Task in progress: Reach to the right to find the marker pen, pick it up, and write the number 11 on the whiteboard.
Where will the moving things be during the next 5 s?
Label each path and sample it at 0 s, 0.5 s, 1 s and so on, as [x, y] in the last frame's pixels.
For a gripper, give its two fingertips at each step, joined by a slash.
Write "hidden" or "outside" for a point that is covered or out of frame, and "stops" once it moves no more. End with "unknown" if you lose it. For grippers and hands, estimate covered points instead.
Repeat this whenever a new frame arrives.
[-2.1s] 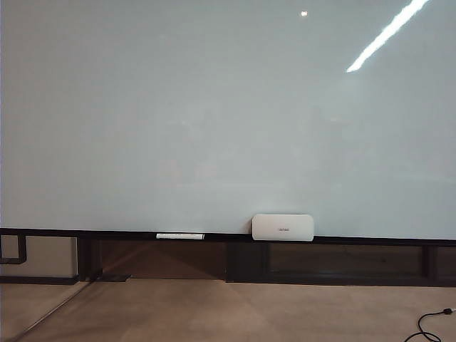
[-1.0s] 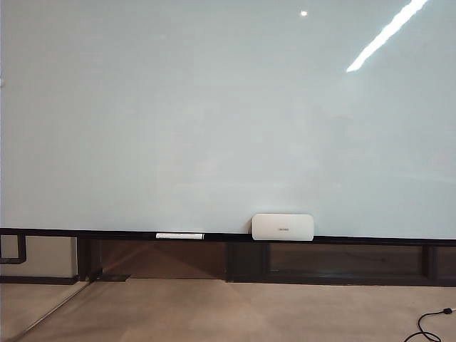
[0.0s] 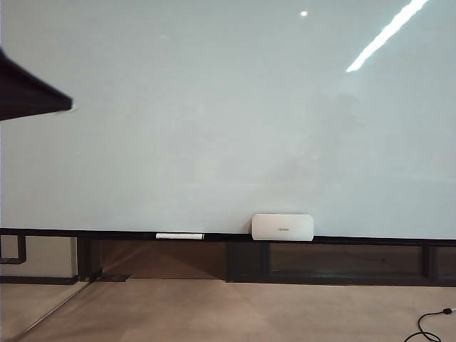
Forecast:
robot's left gripper: [93, 107]/[93, 107] [97, 99]/[97, 99] [97, 98]/[97, 98] [94, 101]/[94, 101] [89, 111]/[89, 111] [87, 115]/[87, 115] [82, 118]/[82, 118] [82, 120]/[82, 120] [82, 120]/[82, 120] [85, 122]/[85, 122] [88, 121]/[88, 121]

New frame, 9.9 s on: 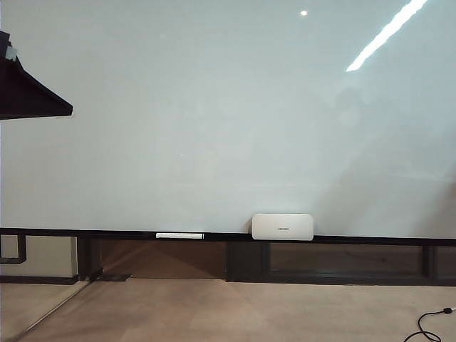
white marker pen with black tip: hidden hidden hidden hidden hidden hidden hidden hidden hidden [304, 31] [285, 38]
robot's left gripper: [90, 114]/[90, 114] [90, 113]/[90, 113] [99, 110]/[99, 110] [106, 94]/[106, 94] [137, 55]/[137, 55] outside outside outside outside outside outside
robot's right gripper: outside outside outside outside outside outside outside outside outside outside [292, 31]/[298, 32]

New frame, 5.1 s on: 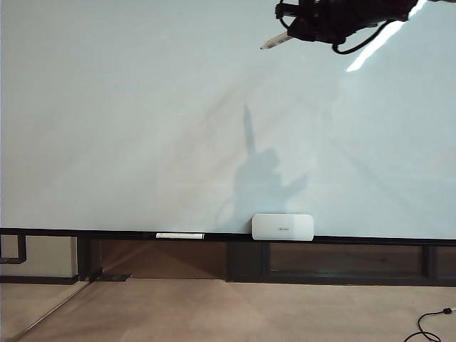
white marker pen with black tip: [281, 39] [271, 45] [266, 38] [264, 35] [264, 35] [264, 36] [267, 38] [268, 61] [270, 92] [272, 76] [286, 53]
robot's right gripper: [288, 32]/[293, 33] [279, 40]/[284, 41] [271, 33]/[276, 34] [269, 37]/[274, 38] [271, 30]/[276, 31] [271, 32]/[276, 32] [275, 33]/[280, 33] [273, 48]/[277, 48] [273, 83]/[278, 83] [278, 69]/[283, 70] [292, 50]/[297, 50]

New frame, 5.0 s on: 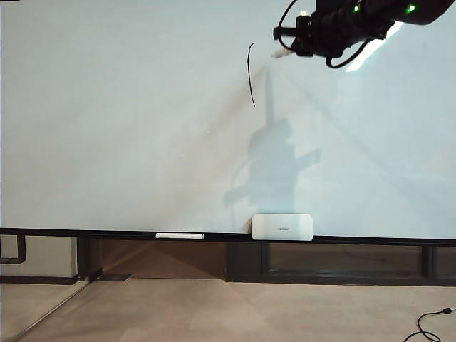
white marker pen with black tip: [286, 51] [290, 37] [300, 48] [302, 68] [301, 68] [303, 49] [301, 60] [301, 75] [304, 104] [332, 58] [360, 35]
robot's left gripper: outside outside outside outside outside outside outside outside outside [138, 3]/[138, 3] [100, 27]/[100, 27]
robot's right gripper: [292, 47]/[297, 47] [295, 33]/[300, 33] [305, 33]/[311, 33] [309, 67]/[314, 66] [309, 48]/[314, 49] [306, 43]/[311, 43] [307, 52]/[312, 52] [308, 73]/[313, 74] [307, 102]/[312, 102] [340, 51]/[346, 51] [373, 21]/[380, 22]

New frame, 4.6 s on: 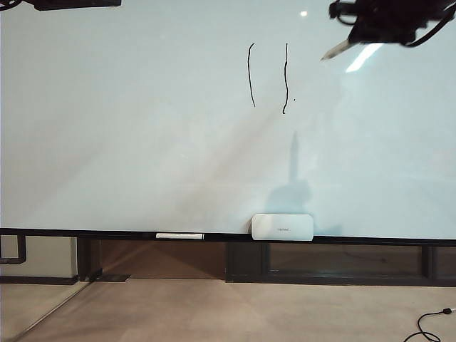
white marker pen with black tip: [341, 48] [365, 32] [376, 44] [375, 57] [394, 20] [409, 11] [416, 16] [412, 37] [409, 78] [405, 120] [403, 136]
robot's left gripper: [135, 4]/[135, 4] [85, 23]/[85, 23] [17, 41]/[17, 41] outside outside outside [4, 54]/[4, 54] [15, 81]/[15, 81] [20, 119]/[20, 119] [22, 147]/[22, 147] [22, 148]/[22, 148]
robot's right gripper: [349, 40]/[355, 41] [379, 18]/[386, 18] [400, 19]/[407, 20] [391, 43]/[399, 44] outside outside outside outside [454, 88]/outside [455, 114]/outside outside

